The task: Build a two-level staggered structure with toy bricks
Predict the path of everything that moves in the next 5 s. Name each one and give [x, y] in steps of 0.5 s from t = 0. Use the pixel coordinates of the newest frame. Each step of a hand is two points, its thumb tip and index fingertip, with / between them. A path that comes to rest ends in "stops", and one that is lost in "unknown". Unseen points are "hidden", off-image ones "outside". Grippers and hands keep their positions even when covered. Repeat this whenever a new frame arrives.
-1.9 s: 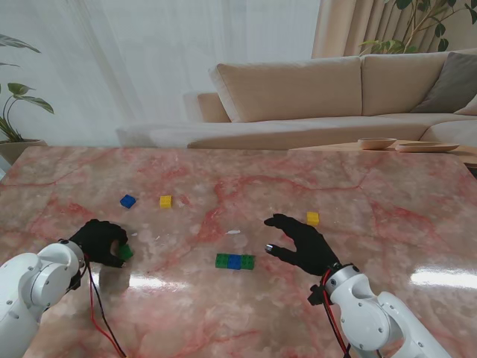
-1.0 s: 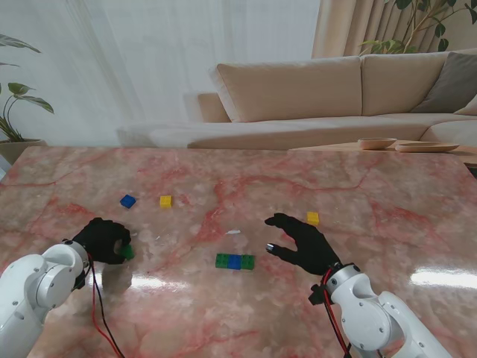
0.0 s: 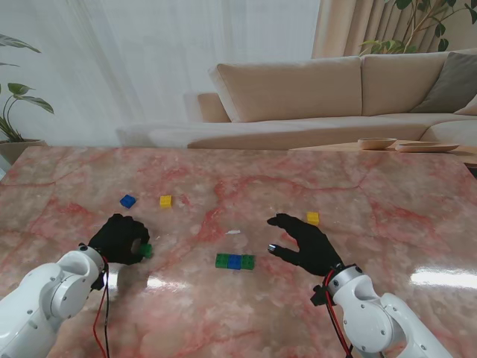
green brick: [145, 251] [183, 252] [195, 254] [207, 256] [211, 258] stops
left hand: [141, 259]/[146, 242] [180, 260]/[184, 243] [191, 261]/[197, 245] [203, 263]/[209, 247] [206, 266]/[213, 249] [208, 269]/[213, 252] [209, 268]/[214, 247] [210, 267]/[216, 240] [212, 260]/[216, 225] [205, 236]/[206, 209] [199, 222]/[199, 200]
right hand: [269, 248]/[268, 222] [271, 248]/[269, 222] [272, 248]/[270, 223] [273, 248]/[272, 223] [273, 248]/[272, 222] [273, 248]/[272, 222] [273, 249]/[272, 223] [273, 249]/[272, 223] [274, 248]/[273, 222] [285, 238]/[287, 211] [298, 230]/[302, 199]

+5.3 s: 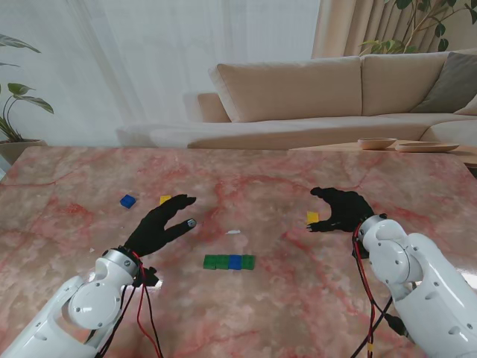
yellow brick: [313, 218] [313, 218] [313, 218] [313, 218] [313, 218] [312, 218] [312, 220] [308, 221] [293, 225] [270, 236] [254, 245]
right hand: [307, 227]/[311, 192] [308, 228]/[311, 195] [309, 229]/[312, 198] [310, 227]/[313, 204] [312, 225]/[313, 210] [311, 226]/[311, 211] [311, 228]/[310, 213] [306, 229]/[306, 214] [289, 234]/[291, 217] [266, 245]/[269, 228] [250, 254]/[253, 237]

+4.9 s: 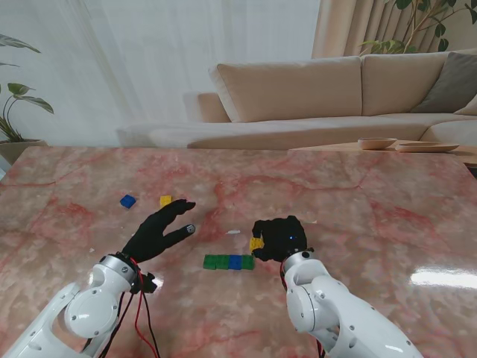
yellow brick: [256, 244] [245, 250] [240, 256] stops
right hand: [253, 253]/[256, 236] [243, 258]/[245, 241] [238, 264]/[239, 247] [238, 265]/[240, 248] [239, 265]/[240, 249] [239, 265]/[241, 249] [238, 266]/[241, 249] [237, 266]/[242, 250] [238, 266]/[243, 250] [237, 264]/[242, 246] [235, 253]/[238, 233]

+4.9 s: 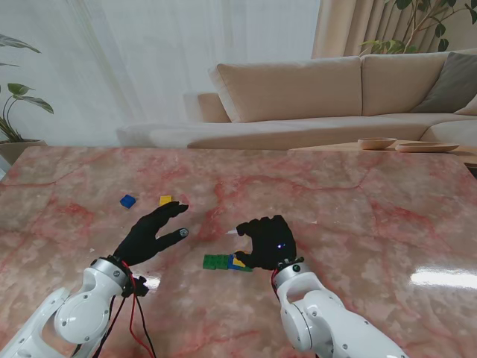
right hand: [235, 254]/[238, 231] [236, 247]/[240, 241] [236, 255]/[239, 249] [238, 256]/[241, 251] [239, 257]/[241, 252] [239, 258]/[241, 253] [237, 259]/[239, 254] [237, 258]/[239, 253] [239, 256]/[241, 249] [236, 258]/[240, 237] [236, 263]/[239, 232]

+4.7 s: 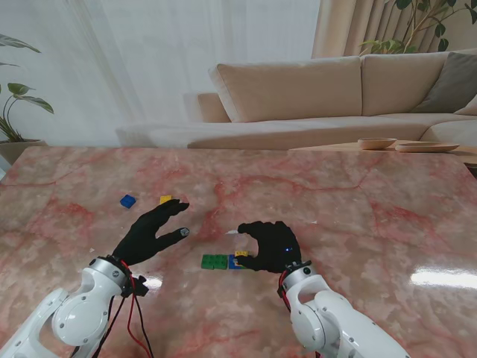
left hand: [189, 230]/[189, 204] [188, 230]/[189, 204] [187, 230]/[189, 204] [187, 229]/[189, 202] [186, 224]/[188, 199] [181, 209]/[184, 190] [177, 197]/[179, 182] [173, 197]/[176, 179] [169, 203]/[175, 182] [166, 209]/[173, 187] [165, 211]/[170, 190]
right hand: [234, 260]/[238, 230] [238, 266]/[240, 233] [240, 269]/[241, 241] [241, 269]/[242, 248] [241, 268]/[241, 249] [240, 268]/[240, 249] stops

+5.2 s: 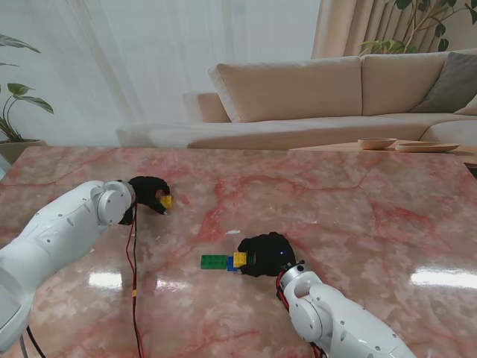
yellow brick: [165, 201] [165, 202] [165, 203] [170, 203] [175, 203] [185, 208] [202, 222] [214, 238] [221, 250] [223, 256] [222, 257]
left hand: [166, 213]/[168, 193] [166, 213]/[168, 195] [165, 210]/[168, 197] [170, 210]/[172, 196] [175, 210]/[176, 196] [185, 216]/[186, 201] [202, 230]/[204, 214] [214, 247]/[216, 230] [221, 258]/[224, 242] [222, 264]/[226, 247] [222, 266]/[225, 249]

